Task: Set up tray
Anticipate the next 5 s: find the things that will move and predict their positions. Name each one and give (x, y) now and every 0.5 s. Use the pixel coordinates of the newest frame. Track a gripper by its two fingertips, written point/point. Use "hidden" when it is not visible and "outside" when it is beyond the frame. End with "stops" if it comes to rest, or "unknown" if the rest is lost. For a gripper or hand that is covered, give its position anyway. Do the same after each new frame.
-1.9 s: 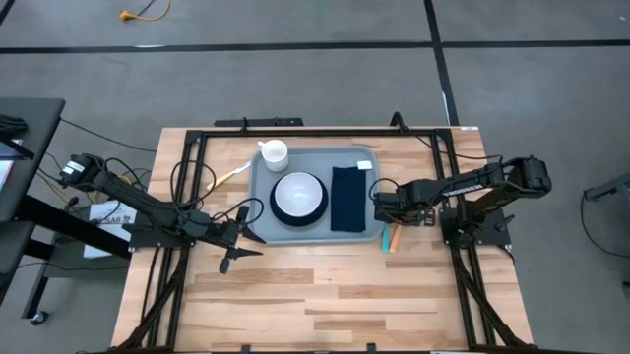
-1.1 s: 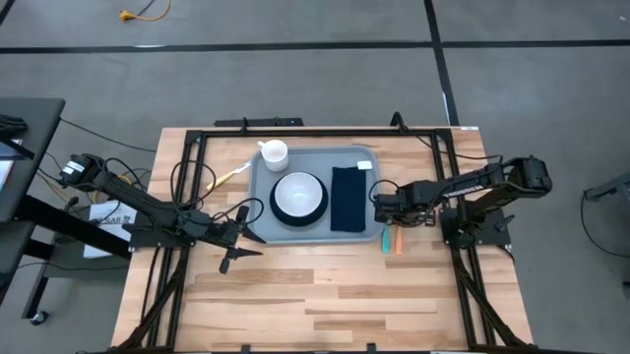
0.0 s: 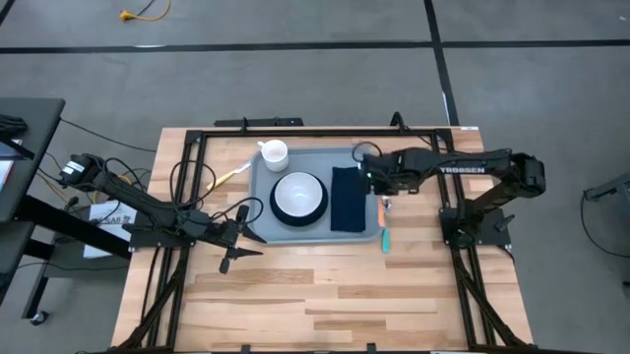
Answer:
orange-handled fork: (379, 196) (354, 189) (347, 189) (348, 196) stops
robot's left gripper: (266, 244)/(263, 253) (266, 244)/(264, 253) (266, 244)/(263, 254) (266, 244)/(263, 254) (266, 244)/(263, 254) (266, 244)/(263, 254) (266, 244)/(263, 254) (266, 244)/(263, 254) (264, 245)/(261, 255) (265, 243)/(262, 253) (249, 245)/(244, 254)
robot's right gripper: (379, 191)/(379, 191) (354, 185)/(354, 185) (345, 188)/(346, 188) (347, 194)/(348, 194) stops

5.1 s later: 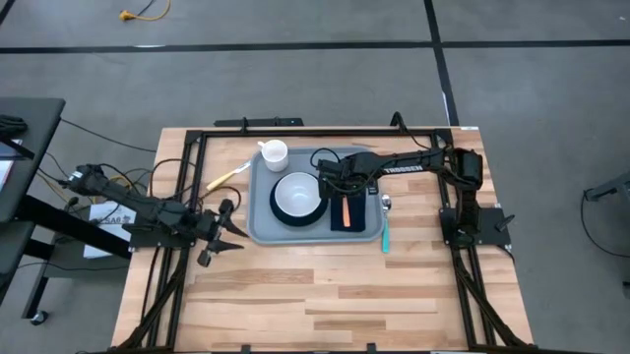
robot's left gripper: (248, 238)/(244, 247) (243, 228)/(241, 238) (245, 215)/(245, 224) stops

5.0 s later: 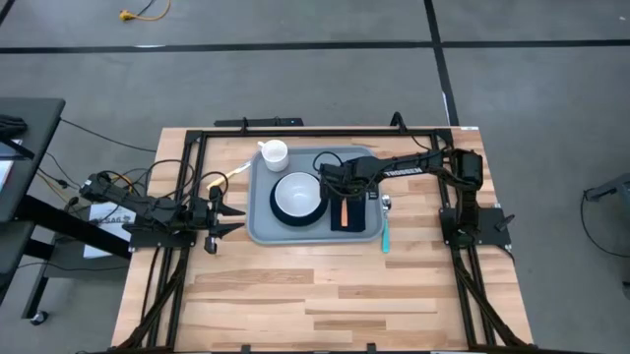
robot's right gripper: (342, 196)/(346, 196) (355, 201)/(360, 201) (380, 203)/(385, 203) (391, 223)/(397, 224) (401, 246)/(408, 248) (373, 233)/(379, 235) (349, 206)/(355, 207) (373, 210)/(380, 210) (374, 242)/(380, 240) (371, 260)/(377, 258) (361, 254)/(367, 253)

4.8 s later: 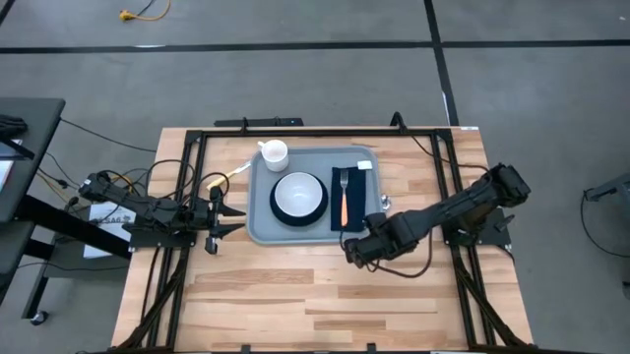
robot's right gripper: (367, 252)/(373, 251) (360, 266)/(366, 263) (381, 263)/(387, 261) (398, 241)/(404, 239) (404, 232)/(411, 231) (387, 235)/(394, 234) (383, 240)/(396, 236) (381, 246)/(393, 242) (380, 247)/(393, 243) (380, 249)/(393, 245) (385, 245)/(390, 244)

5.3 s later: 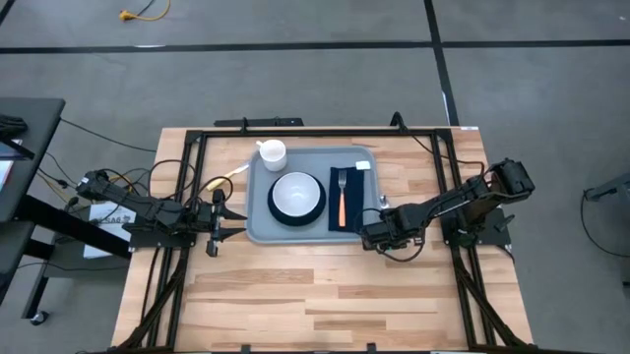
teal-handled spoon: (385, 222) (390, 220) (388, 202) (355, 187) (339, 182) (336, 181) (335, 181) (335, 181) (335, 184) (335, 188) (334, 191)
robot's right gripper: (386, 246)/(389, 245) (393, 241)/(396, 241) (387, 223)/(390, 224) (346, 209)/(350, 209) (338, 204)/(341, 204) (335, 206)/(339, 207) (333, 203)/(337, 203) (333, 202)/(337, 202) (337, 207)/(341, 207) (334, 213)/(338, 213) (332, 214)/(336, 214)

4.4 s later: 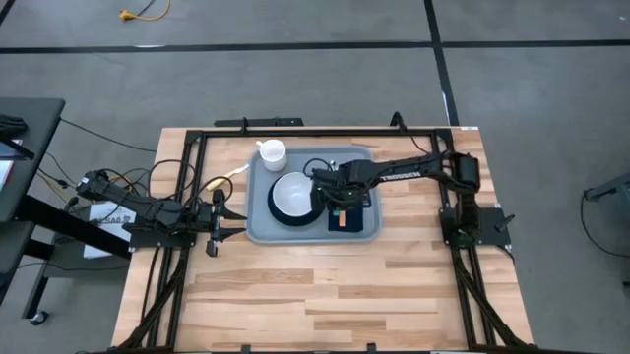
robot's left gripper: (247, 220)/(246, 229) (248, 220)/(247, 229) (248, 220)/(247, 229) (248, 220)/(247, 229) (248, 220)/(247, 229) (248, 220)/(247, 229) (248, 220)/(247, 229) (248, 220)/(247, 229) (247, 220)/(246, 229) (246, 217)/(245, 225) (234, 190)/(236, 196)
robot's right gripper: (333, 209)/(337, 209) (332, 214)/(335, 214) (332, 214)/(336, 215) (332, 216)/(336, 216) (330, 217)/(339, 217) (330, 219)/(341, 219) (347, 211)/(358, 208) (381, 208)/(387, 202) (394, 214)/(399, 210) (402, 209)/(407, 205) (404, 197)/(409, 192)

